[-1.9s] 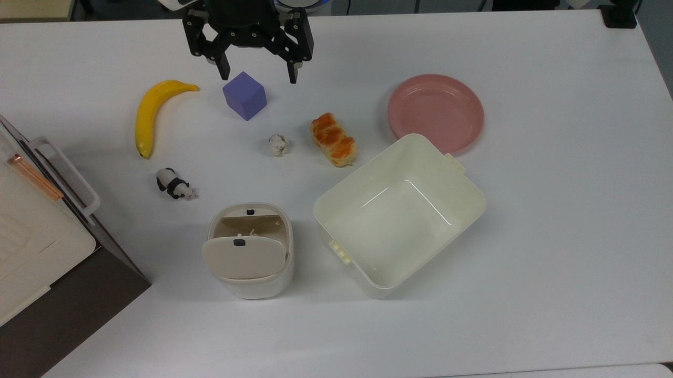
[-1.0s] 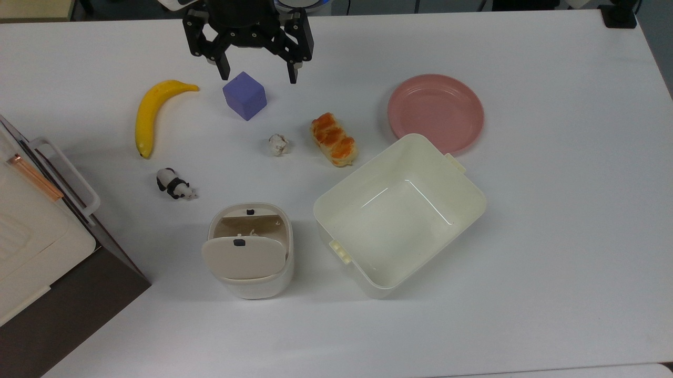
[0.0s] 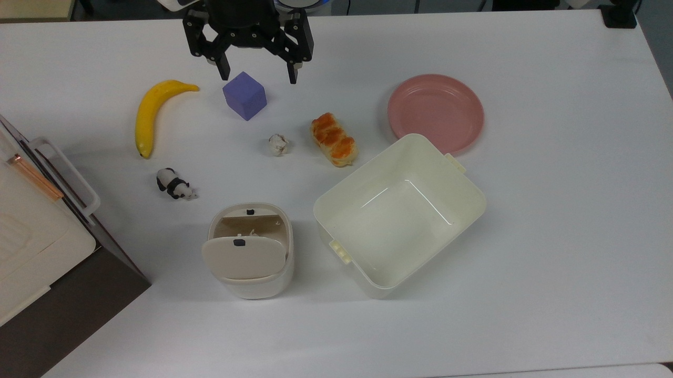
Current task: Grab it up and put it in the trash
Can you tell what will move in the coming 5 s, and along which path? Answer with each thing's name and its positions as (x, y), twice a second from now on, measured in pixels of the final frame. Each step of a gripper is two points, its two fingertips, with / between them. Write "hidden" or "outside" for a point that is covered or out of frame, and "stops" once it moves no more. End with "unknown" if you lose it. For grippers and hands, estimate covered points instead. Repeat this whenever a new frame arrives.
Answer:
gripper: (228, 75)/(290, 77) (229, 75)/(290, 78) (228, 77)/(290, 80) (226, 78)/(288, 80) (233, 89)/(293, 91) (233, 101)/(289, 102) (245, 130)/(294, 126) (263, 146)/(307, 140) (254, 143)/(298, 138) (253, 142)/(292, 137) (256, 144)/(283, 140)

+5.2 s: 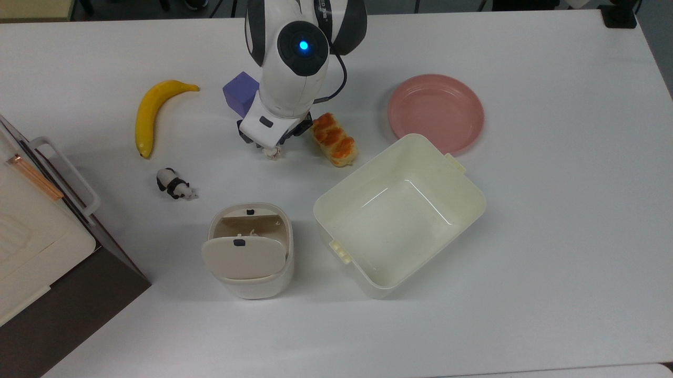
crumpled white paper ball: (274, 148) (273, 150) (273, 158) (268, 167) (252, 189) (249, 218) (248, 232) (249, 238) stops
gripper: (258, 144)/(280, 141) (264, 144)/(273, 143) (262, 153)/(270, 152) (264, 159)/(273, 159) (247, 186)/(257, 186) (246, 215)/(255, 215) (232, 223)/(255, 224) (215, 217)/(266, 220) (227, 159)/(279, 159) (215, 92)/(276, 93) (211, 91)/(271, 95)

